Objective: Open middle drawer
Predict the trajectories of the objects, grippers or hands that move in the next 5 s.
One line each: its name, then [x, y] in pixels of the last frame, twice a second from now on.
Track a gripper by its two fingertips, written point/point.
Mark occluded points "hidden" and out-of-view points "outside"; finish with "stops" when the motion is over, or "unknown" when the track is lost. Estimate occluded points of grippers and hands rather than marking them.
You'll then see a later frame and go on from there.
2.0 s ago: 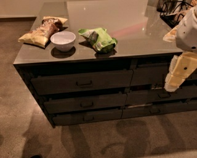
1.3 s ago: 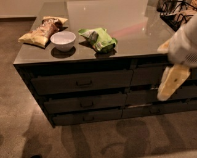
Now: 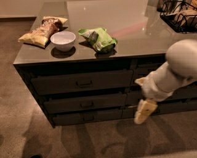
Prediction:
robot gripper: [135, 81]/[138, 122] [121, 92]/[123, 131] [119, 93]/[120, 131] [115, 95]/[117, 134] [112, 99]/[114, 137] [110, 99]/[113, 135] [108, 94]/[113, 126] [110, 93]/[116, 122] [110, 92]/[116, 119] [108, 92]/[114, 117] [108, 93]/[112, 114]

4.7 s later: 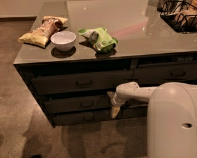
dark gray drawer with metal handle: [85, 103] [85, 103] [85, 103] [85, 104] [85, 106] [86, 111] [86, 115] [86, 119] stops
robot gripper: [108, 92]/[113, 117] [107, 93]/[112, 112] [107, 93]/[110, 108] [108, 95]/[111, 112] [109, 99]/[112, 118] [113, 106]/[116, 129] [112, 102]/[116, 130] [109, 96]/[113, 126] [105, 93]/[109, 120] [101, 96]/[104, 115] [98, 105]/[98, 109]

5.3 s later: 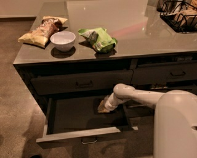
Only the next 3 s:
robot gripper: [98, 109]/[99, 112] [100, 117]/[101, 122] [102, 123]/[103, 128] [103, 125]/[104, 131] [104, 123]/[105, 131] [105, 116]/[107, 129] [105, 106]/[110, 131]

